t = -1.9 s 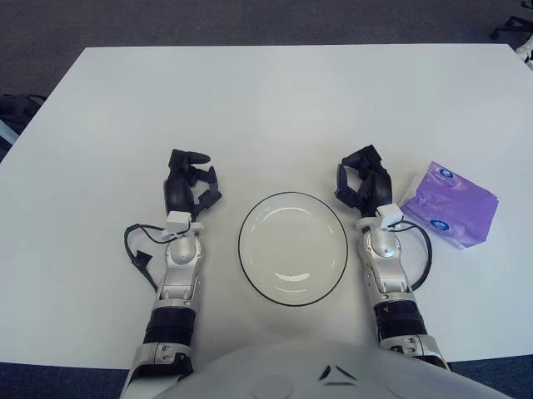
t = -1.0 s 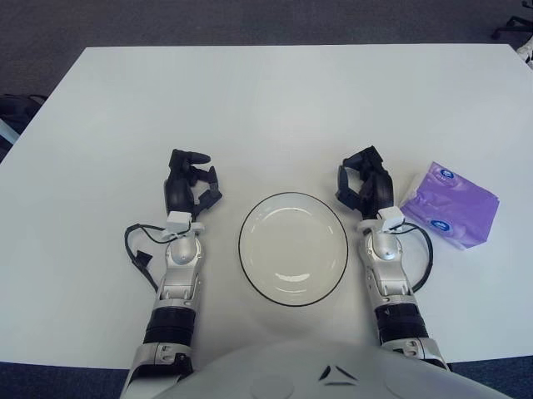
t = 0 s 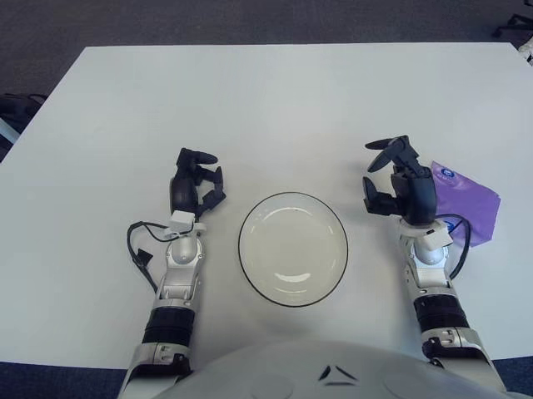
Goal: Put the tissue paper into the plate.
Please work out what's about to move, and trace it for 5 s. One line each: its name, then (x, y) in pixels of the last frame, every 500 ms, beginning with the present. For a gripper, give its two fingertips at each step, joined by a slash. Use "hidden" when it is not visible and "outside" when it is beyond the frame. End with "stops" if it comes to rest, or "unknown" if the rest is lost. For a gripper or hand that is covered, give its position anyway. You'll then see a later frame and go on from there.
purple tissue pack: (452, 204) (456, 201) (461, 198) stops
left gripper: (219, 166)/(217, 160) (219, 166)/(218, 159) (221, 164)/(219, 158) (222, 164)/(220, 157) (222, 164)/(221, 158) (226, 163)/(224, 157) (229, 162)/(228, 155) (233, 161)/(232, 154) (241, 160)/(240, 154) stops
right gripper: (365, 177)/(368, 171) (388, 167)/(395, 155) (441, 146)/(458, 117) (481, 131)/(516, 93) (512, 116)/(531, 75) (508, 119)/(527, 74) (505, 122)/(521, 73) (507, 145)/(504, 81) (521, 139)/(497, 52) (517, 145)/(490, 52) (513, 148)/(486, 52)

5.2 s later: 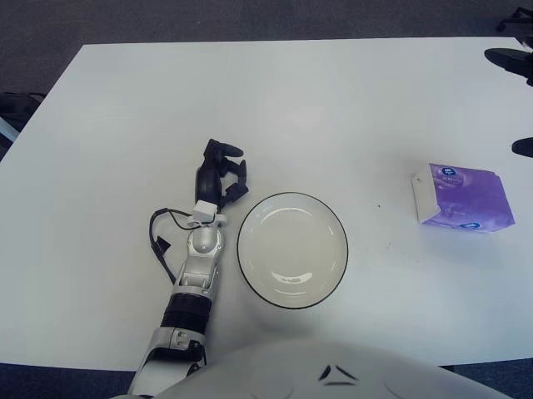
right gripper: (511, 148)/(485, 52) (509, 150)/(481, 56) (458, 251)/(415, 186) (456, 250)/(411, 185) (455, 251)/(411, 186) (451, 240)/(416, 174) (454, 224)/(426, 157) (457, 211)/(433, 143) (451, 215)/(427, 149) (438, 228)/(408, 165) (431, 234)/(399, 169)

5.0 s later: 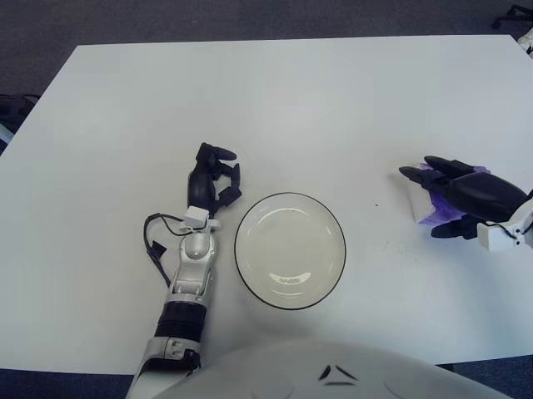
purple tissue pack: (455, 195) (452, 196) (455, 197) (463, 193) (466, 192) (466, 192) (466, 192) (463, 189) (456, 180) (451, 165) (447, 147)
left gripper: (237, 164)/(236, 157) (236, 165)/(235, 158) (232, 165)/(232, 159) (229, 166)/(228, 160) (227, 166)/(226, 160) (225, 167)/(224, 161) (223, 169)/(222, 162) (220, 170)/(219, 163) (217, 171)/(216, 165) stops
right gripper: (431, 234)/(399, 169) (429, 238)/(395, 171) (431, 239)/(398, 171) (432, 228)/(410, 163) (434, 224)/(413, 168) (434, 224)/(413, 168) (434, 224)/(413, 168) (431, 213)/(417, 170) (427, 188)/(427, 175) (432, 173)/(439, 171) (435, 157)/(447, 157)

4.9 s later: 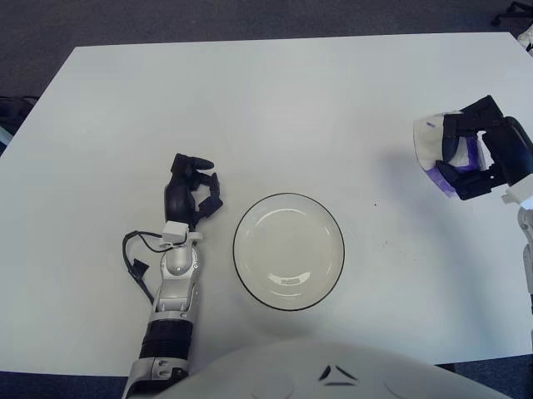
purple tissue pack: (450, 152) (437, 125) (409, 116) (396, 123) (394, 123) (363, 133) (305, 177) (296, 189) (299, 190) (304, 192) (317, 197)
white plate with dark rim: (292, 250) (292, 250) (292, 250) (292, 250) (292, 250) (292, 250) (292, 254) (290, 255) (290, 256) (291, 257) (293, 265)
right gripper: (436, 162)/(446, 161) (432, 137)/(447, 139) (412, 134)/(429, 135) (400, 142)/(418, 143) (399, 142)/(418, 144) (368, 154)/(384, 152) (312, 204)/(322, 199) (298, 219)/(307, 213) (300, 226)/(309, 220) (305, 234)/(314, 227) (320, 244)/(329, 238)

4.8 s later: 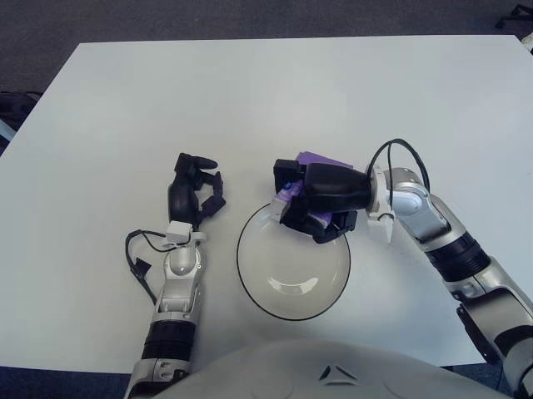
purple tissue pack: (312, 193) (323, 204) (327, 210) (320, 212) (312, 214) (306, 218) (306, 229) (303, 244) (293, 253) (292, 247) (284, 252)
white plate with dark rim: (293, 260) (293, 272) (293, 278) (293, 279) stops
right gripper: (315, 239)/(323, 232) (327, 252)/(337, 247) (332, 259)/(343, 254) (329, 264)/(334, 260) (326, 270)/(325, 266) (324, 277)/(318, 273) (323, 289)/(317, 284) (326, 303)/(320, 298) (308, 302)/(299, 287) (298, 298)/(287, 276) (288, 281)/(236, 242)

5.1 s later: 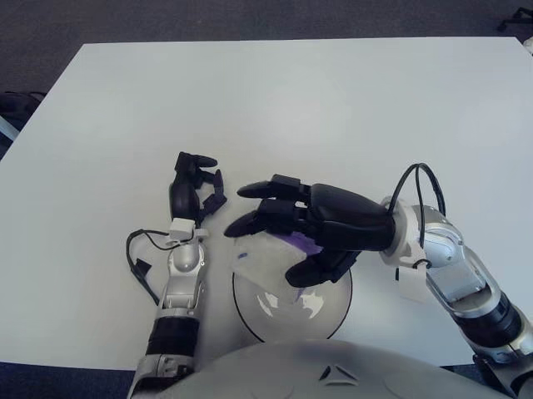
purple tissue pack: (281, 254) (278, 253) (275, 252) (279, 243) (282, 243) (283, 250) (281, 251) (280, 251) stops
white plate with dark rim: (292, 282) (290, 280) (289, 278) (285, 265) (281, 255) (284, 256) (283, 256) stops
right gripper: (286, 277)/(224, 234) (287, 275)/(222, 227) (288, 274)/(220, 221) (300, 242)/(245, 188) (325, 187)/(287, 143) (299, 181)/(264, 149) (308, 197)/(278, 169) (317, 213)/(292, 188) (328, 220)/(308, 198) (344, 196)/(329, 171) (360, 171)/(349, 143)

